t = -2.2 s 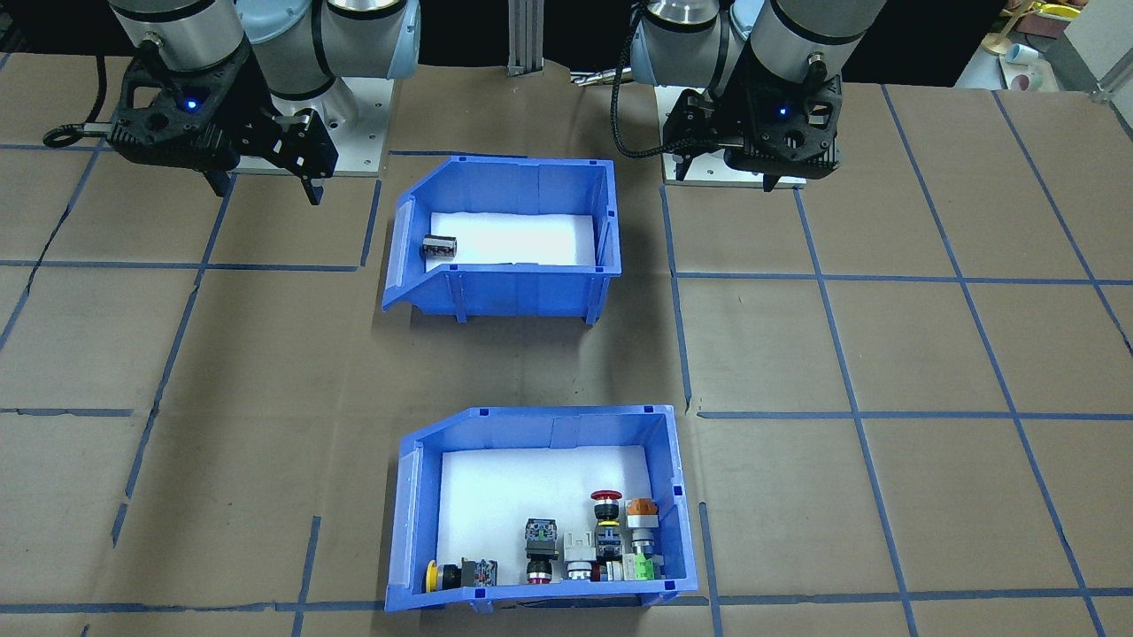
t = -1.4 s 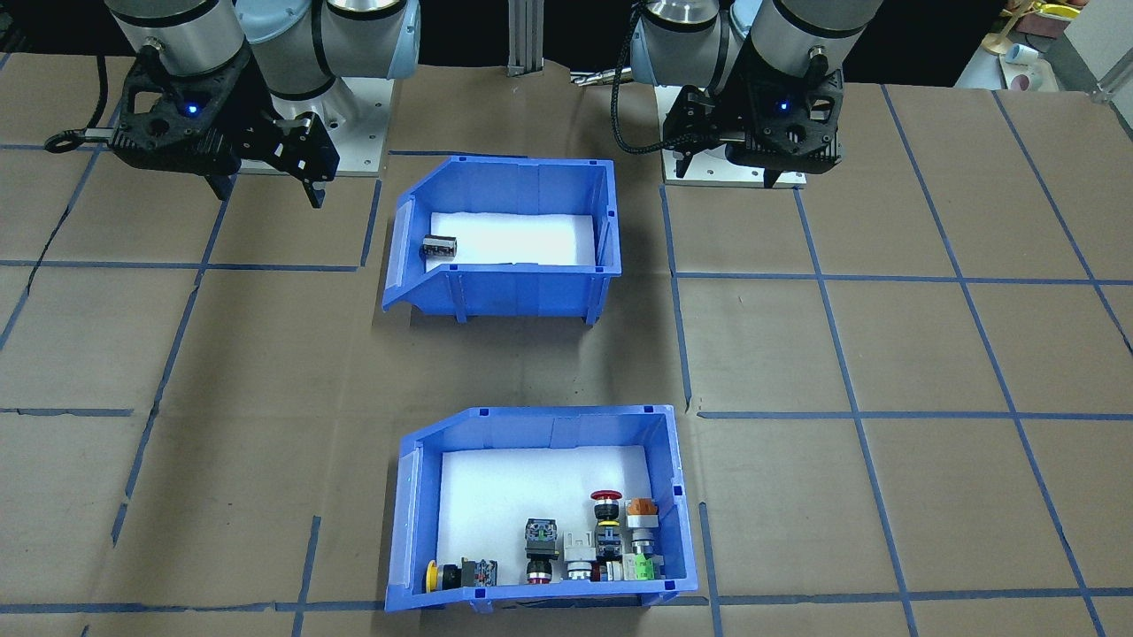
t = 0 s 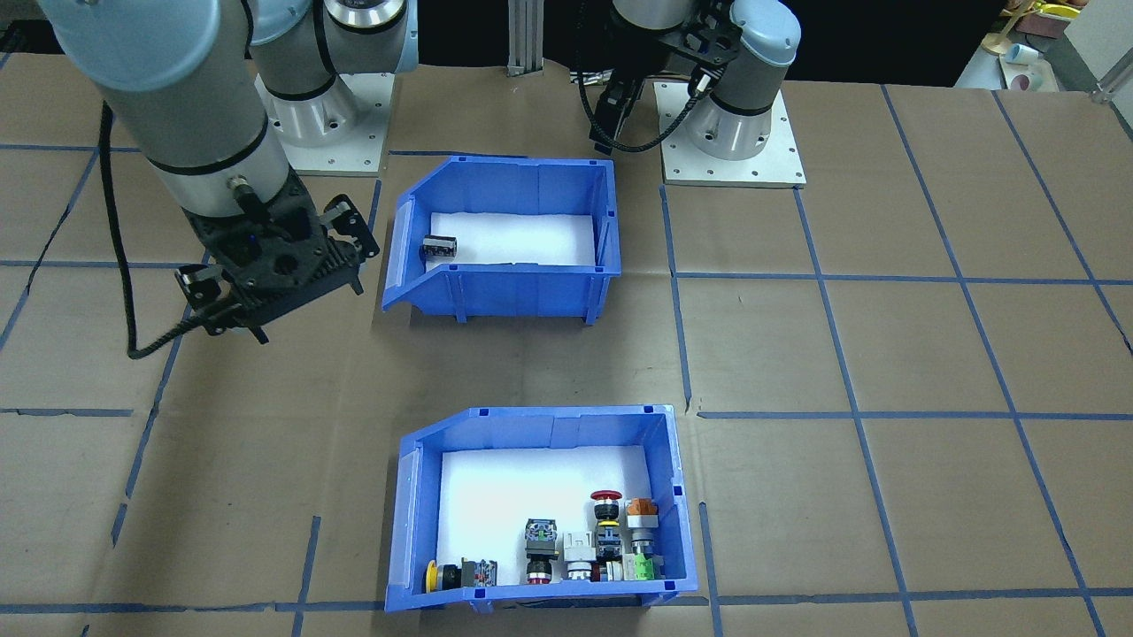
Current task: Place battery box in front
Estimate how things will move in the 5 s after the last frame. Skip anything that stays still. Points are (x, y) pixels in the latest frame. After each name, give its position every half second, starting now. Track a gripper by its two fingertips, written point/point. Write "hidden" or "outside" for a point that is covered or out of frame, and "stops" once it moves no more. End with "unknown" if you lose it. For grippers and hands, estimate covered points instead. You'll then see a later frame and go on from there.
blue bin with black batteries: (506, 239) (506, 239) (506, 239) (506, 239) (506, 239) (506, 239) (523, 245) (548, 254) (574, 262) (572, 315) (565, 376)
blue bin with push buttons: (542, 508) (542, 508) (542, 508) (542, 508) (542, 508) (542, 508) (495, 517) (425, 530) (355, 543) (293, 494) (233, 434)
robot's left gripper: (629, 100)/(603, 151) (551, 113)/(546, 161) (536, 139)/(536, 182) (536, 157)/(536, 191) (528, 184)/(528, 194) (526, 193)/(526, 193) (541, 190)/(541, 190) (572, 197)/(572, 197) (594, 210)/(594, 210) (635, 232)/(635, 232) (631, 281)/(631, 281)
robot's right gripper: (355, 290)/(269, 335) (477, 321)/(422, 387) (569, 330)/(553, 402) (580, 343)/(577, 413) (575, 365)/(577, 433) (572, 400)/(572, 426) (568, 414)/(568, 418) (550, 436)/(550, 440) (417, 451)/(417, 456) (253, 426)/(252, 430) (173, 340)/(171, 344)

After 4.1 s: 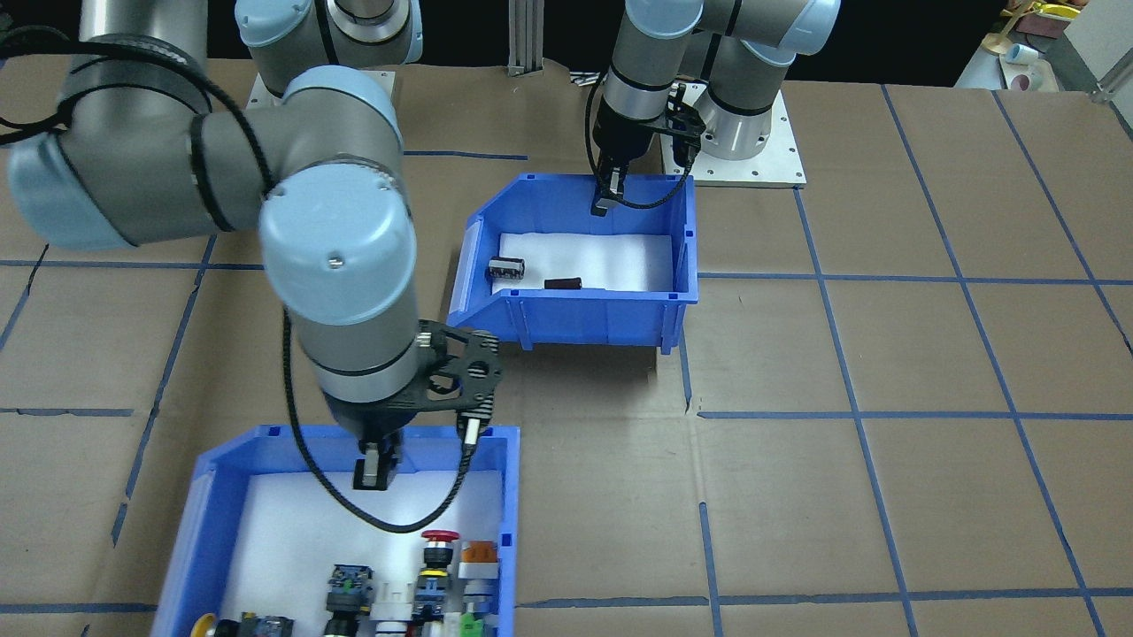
blue bin with black batteries: (577, 264) (571, 324) (565, 384) (558, 444) (544, 470) (530, 492) (517, 511) stops
blue bin with push buttons: (345, 545) (285, 485) (225, 426) (165, 366) (158, 360) (157, 360) (159, 356) (188, 326) (216, 296) (277, 272) (362, 252)
robot's left gripper: (599, 213)/(599, 213) (638, 235)/(638, 235) (627, 293)/(627, 293) (591, 373)/(591, 373) (555, 421)/(555, 422) (542, 409)/(541, 459) (558, 383)/(557, 444) (654, 286)/(636, 352) (773, 222)/(720, 266) (832, 231)/(747, 232) (834, 256)/(748, 244)
robot's right gripper: (394, 451)/(393, 455) (231, 418)/(230, 422) (176, 327)/(175, 331) (187, 285)/(186, 289) (187, 283)/(185, 286) (183, 283)/(182, 286) (182, 283)/(181, 286) (193, 270)/(192, 273) (238, 224)/(237, 227) (318, 203)/(317, 206) (396, 185)/(396, 189)

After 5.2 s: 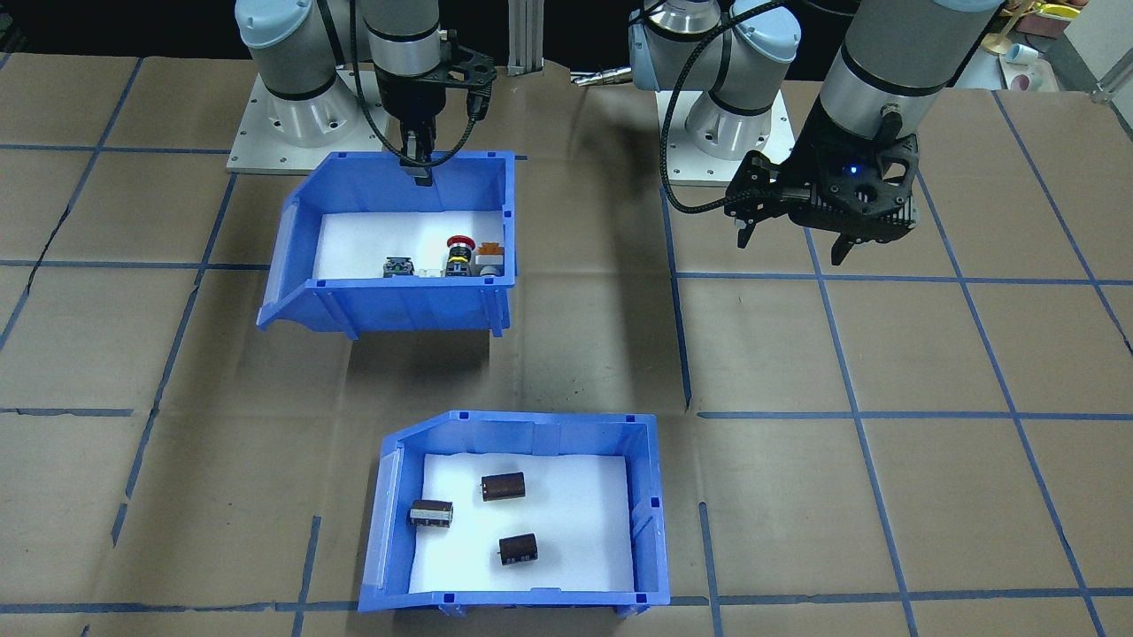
blue bin with push buttons: (395, 244) (429, 253) (464, 262) (473, 265) stops
robot's right gripper: (424, 181)/(423, 184) (479, 185)/(479, 188) (496, 199)/(495, 204) (501, 178)/(497, 222) (496, 179)/(490, 224) (480, 173)/(467, 222) (403, 191)/(363, 243) (305, 222)/(224, 256) (290, 263)/(194, 274) (302, 293)/(215, 285) (301, 292)/(215, 281)

